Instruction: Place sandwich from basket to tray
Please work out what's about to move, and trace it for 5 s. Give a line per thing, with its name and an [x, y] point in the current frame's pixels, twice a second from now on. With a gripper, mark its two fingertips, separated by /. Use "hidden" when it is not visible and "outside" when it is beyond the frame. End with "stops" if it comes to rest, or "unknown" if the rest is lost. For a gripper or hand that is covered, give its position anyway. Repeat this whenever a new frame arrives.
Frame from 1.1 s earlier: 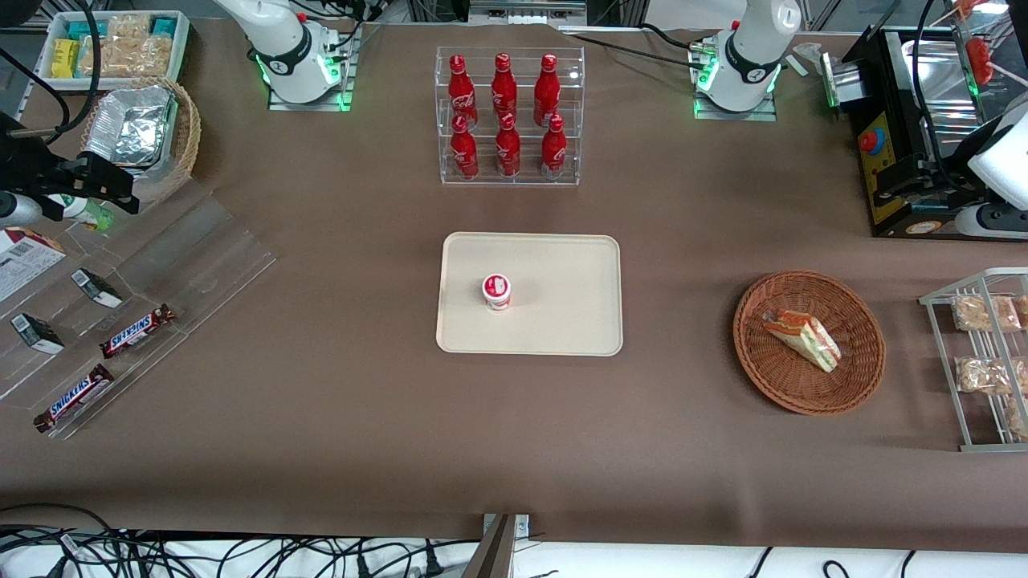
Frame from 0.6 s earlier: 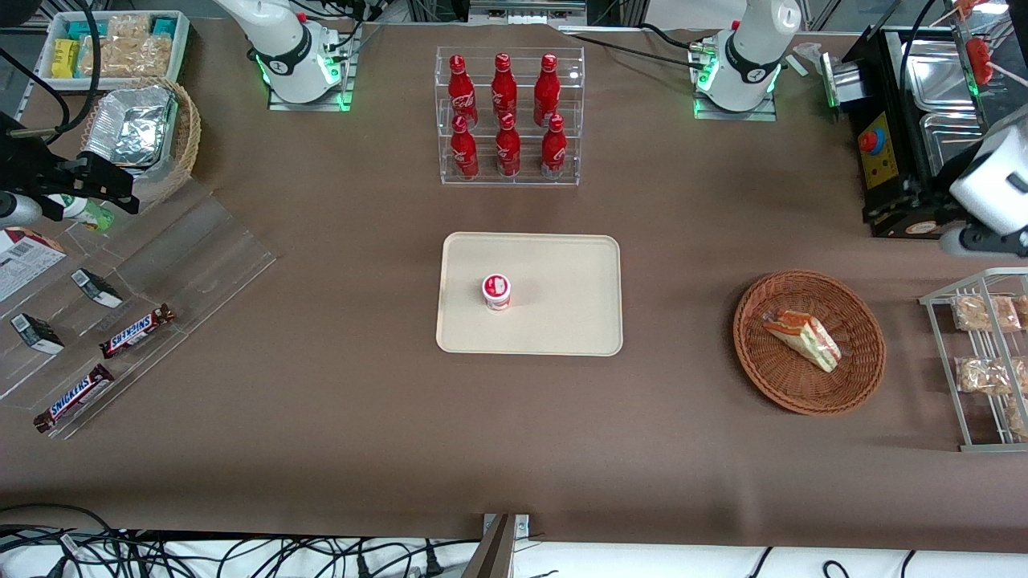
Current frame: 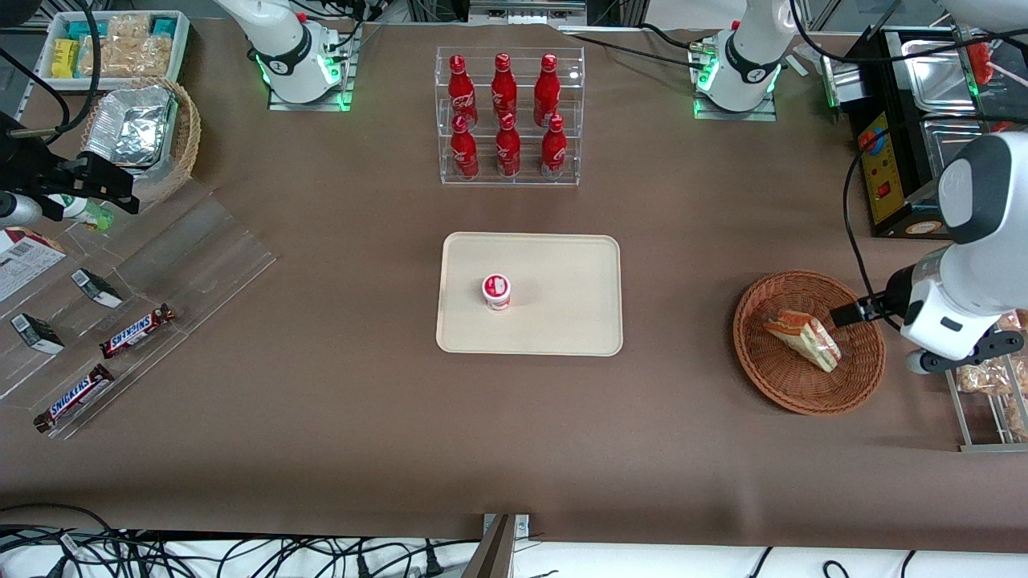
wrapped triangular sandwich: [805, 339] [805, 339] [805, 339] [805, 339] [808, 339] [811, 339] [819, 331] [781, 311] [696, 282] [641, 269] [608, 277]
gripper: [836, 318]/[890, 303] [826, 344]/[868, 316] [810, 352]/[843, 321] [796, 351]/[827, 320] [788, 348]/[818, 320] [797, 339]/[808, 330] [828, 326]/[838, 320] [777, 303]/[787, 301] [686, 259]/[696, 260] [638, 236]/[648, 238] [597, 255]/[606, 256]

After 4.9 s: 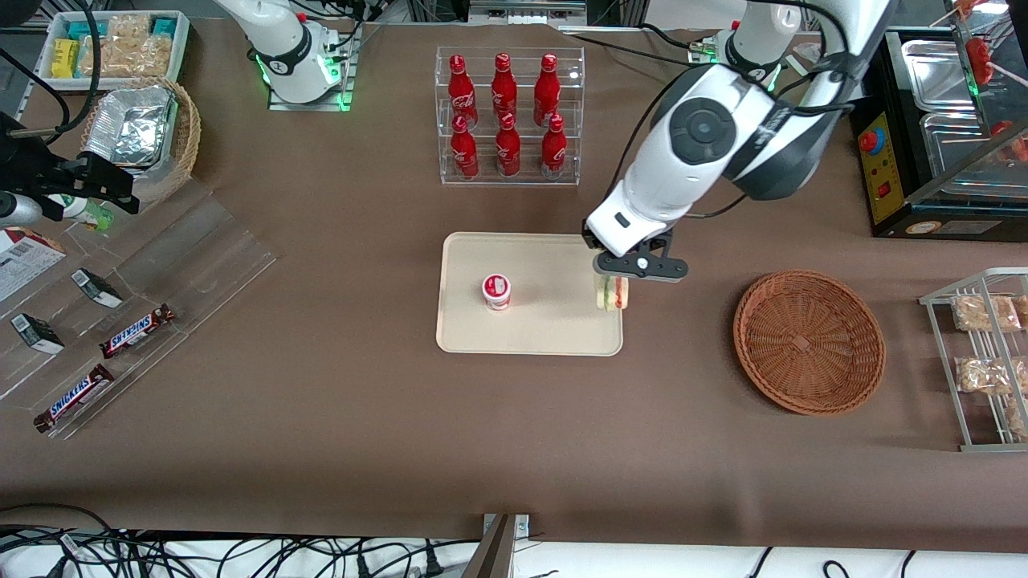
wrapped triangular sandwich: [612, 276] [591, 281] [577, 284] stops
gripper: [604, 253]/[613, 254] [584, 264]/[593, 264] [572, 269]/[580, 269] [572, 273]/[580, 273] [564, 273]/[587, 275] [555, 287]/[601, 285] [619, 321]/[669, 308] [685, 332]/[735, 311] [700, 330]/[752, 309] [777, 303]/[834, 289] [823, 251]/[887, 249]

